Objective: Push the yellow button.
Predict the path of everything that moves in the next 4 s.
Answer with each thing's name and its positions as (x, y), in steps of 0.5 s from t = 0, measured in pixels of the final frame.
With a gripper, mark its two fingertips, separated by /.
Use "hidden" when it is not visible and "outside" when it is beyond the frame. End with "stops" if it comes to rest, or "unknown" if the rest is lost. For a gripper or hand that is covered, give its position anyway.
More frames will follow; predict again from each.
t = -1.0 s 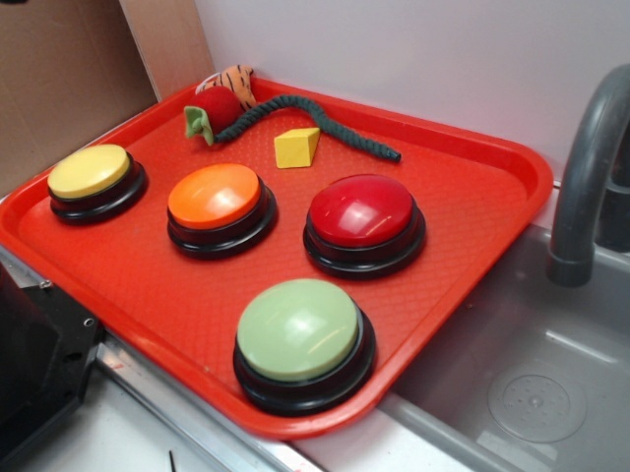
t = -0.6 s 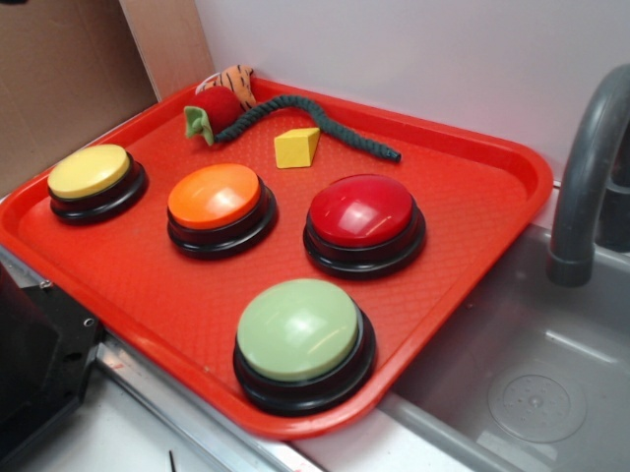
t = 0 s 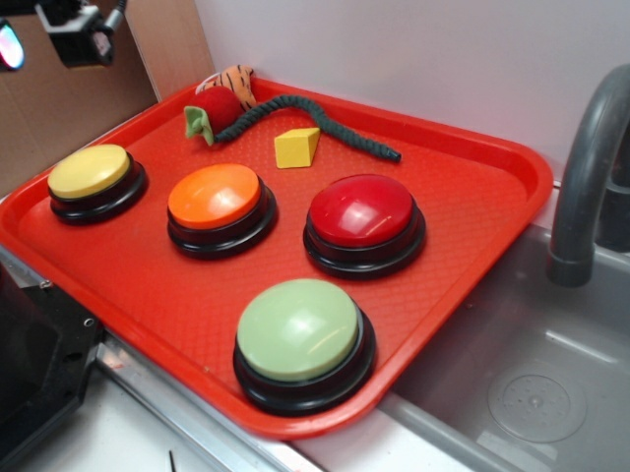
robot's right gripper: (20, 63)/(95, 58) (53, 144)/(127, 131) (62, 172)/(129, 151) (65, 174)/(133, 158) (60, 163)/(129, 151) (46, 139)/(115, 130) (45, 125)/(115, 119) (43, 116)/(114, 109) (39, 96)/(111, 92)

